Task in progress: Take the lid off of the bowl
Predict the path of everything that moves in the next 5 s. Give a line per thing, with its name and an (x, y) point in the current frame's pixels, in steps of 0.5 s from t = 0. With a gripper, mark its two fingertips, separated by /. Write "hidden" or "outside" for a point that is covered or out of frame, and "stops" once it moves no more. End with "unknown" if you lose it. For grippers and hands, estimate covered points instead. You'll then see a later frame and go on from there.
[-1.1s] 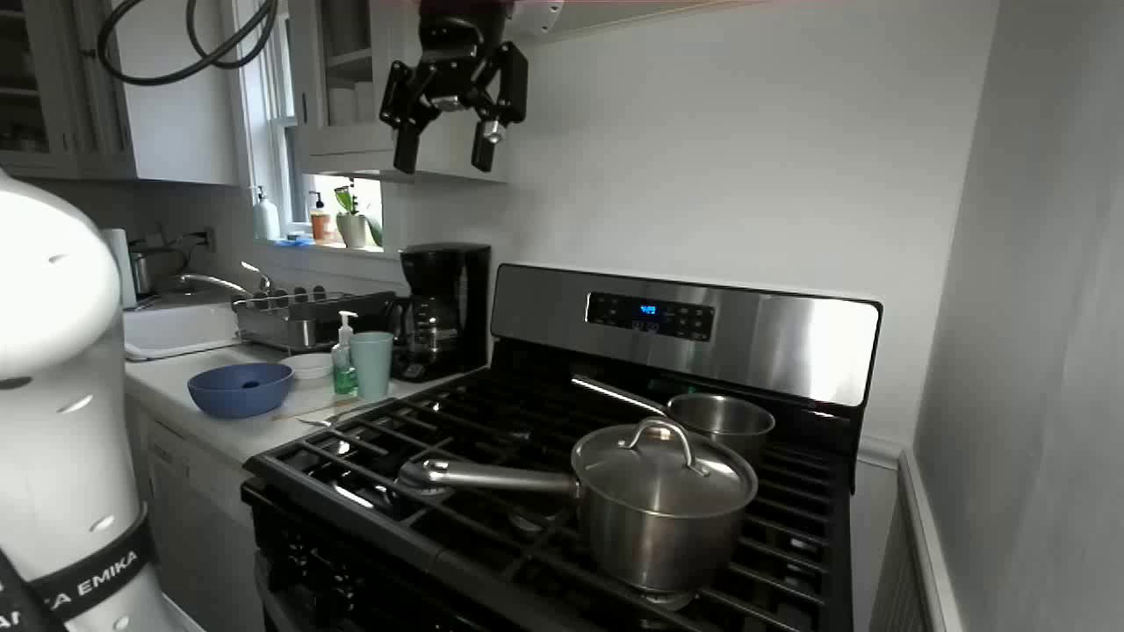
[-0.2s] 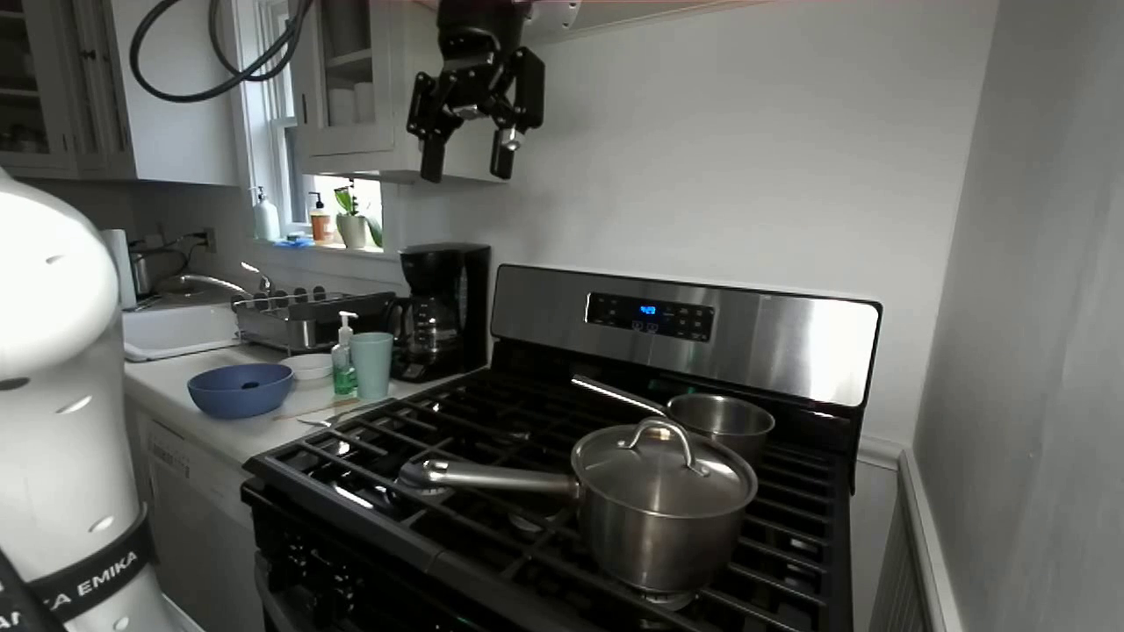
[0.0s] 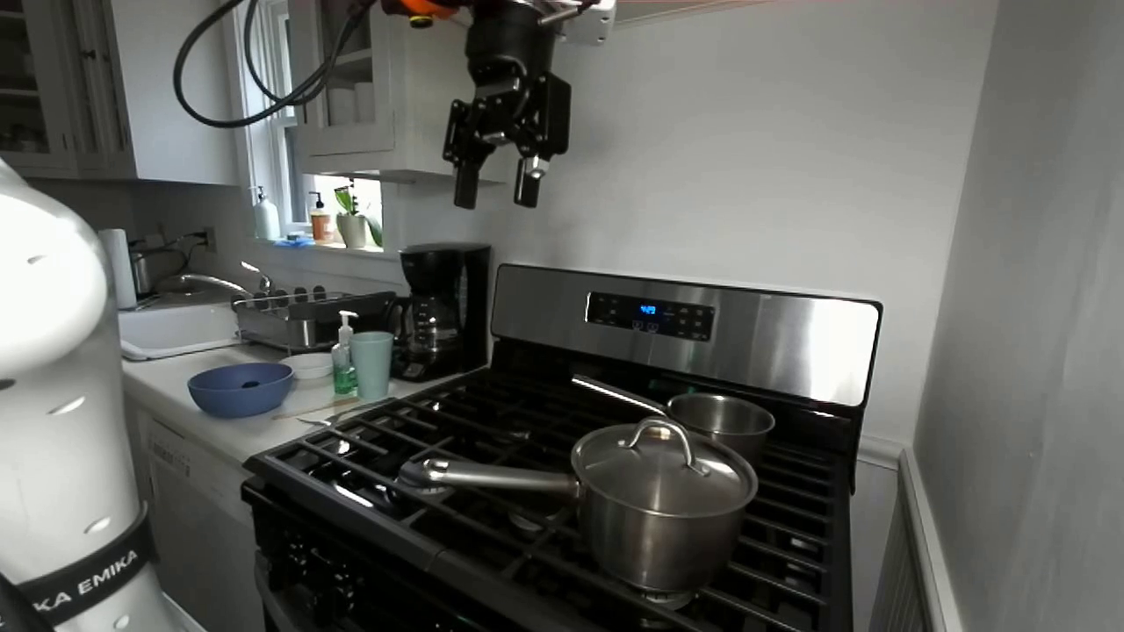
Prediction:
steel pot lid with loop handle: (664, 467) (664, 467) (664, 467) (664, 467) (664, 467) (664, 467) (663, 467) (665, 457) (671, 416) (678, 356) (692, 330)
gripper: (524, 200)/(468, 205) (552, 295)/(521, 289) (591, 374)/(584, 352) (612, 415)/(616, 387) (623, 422)/(629, 392) (639, 448)/(651, 413) (661, 461)/(669, 438) (668, 445)/(670, 440) (674, 403)/(677, 399) (679, 327)/(680, 325) (699, 315)/(699, 313)

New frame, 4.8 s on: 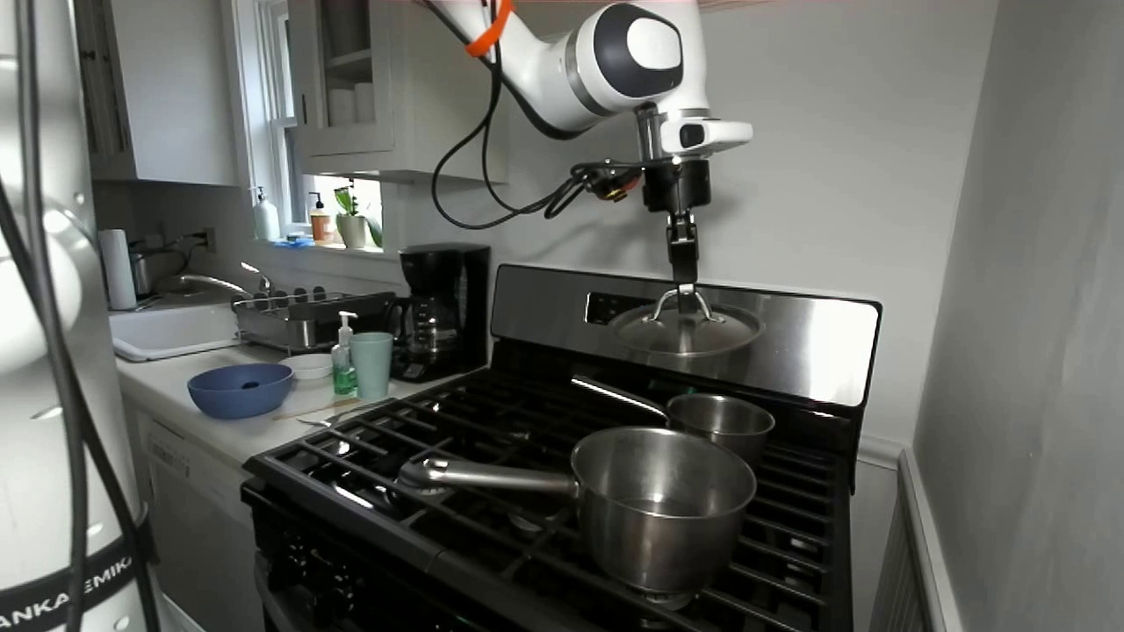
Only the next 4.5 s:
steel pot lid with loop handle: (685, 327) (700, 336) (696, 346) (700, 368) (713, 390) (717, 397) (720, 406) stops
gripper: (689, 311)/(689, 309) (705, 319)/(704, 317) (699, 329)/(698, 328) (703, 354)/(703, 353) (716, 375)/(716, 374) (725, 386)/(725, 385) (722, 393)/(722, 391) (724, 400)/(725, 397) (723, 378)/(723, 370) (716, 300)/(692, 295)

